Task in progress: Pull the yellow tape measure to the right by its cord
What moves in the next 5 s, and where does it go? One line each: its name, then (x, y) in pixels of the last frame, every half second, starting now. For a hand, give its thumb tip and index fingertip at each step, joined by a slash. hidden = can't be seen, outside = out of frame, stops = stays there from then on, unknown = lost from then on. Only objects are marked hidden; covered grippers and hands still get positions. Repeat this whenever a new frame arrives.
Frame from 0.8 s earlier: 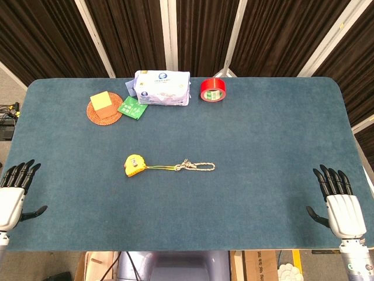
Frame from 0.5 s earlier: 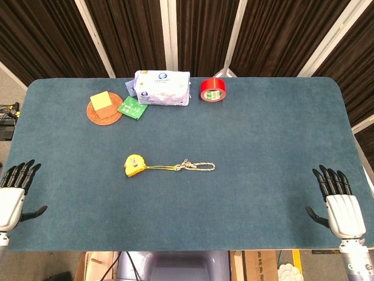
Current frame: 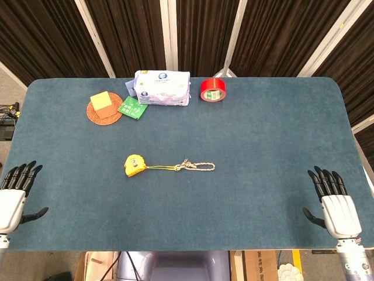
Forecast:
right robot hand: (303, 208)/(308, 171) (296, 208)/(300, 170) (262, 191)/(257, 164) (224, 184)/(223, 174) (215, 177)/(214, 169) (211, 174)/(210, 168) (211, 173)/(210, 168) (210, 172)/(210, 168) (210, 172)/(210, 169) (212, 170)/(211, 167) (219, 165)/(218, 162)

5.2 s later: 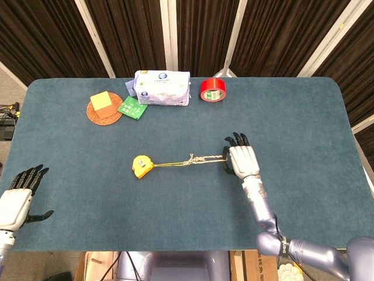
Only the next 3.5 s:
yellow tape measure: (142, 166) (163, 166) (185, 165) (214, 161) (243, 156) (257, 155) stops
right robot hand: (224, 162)/(224, 159) (246, 154)/(246, 150) (267, 146)/(268, 142) (295, 136)/(297, 133) (327, 127)/(330, 124) (341, 125)/(344, 117) (317, 142)/(325, 116) (300, 182)/(305, 147)

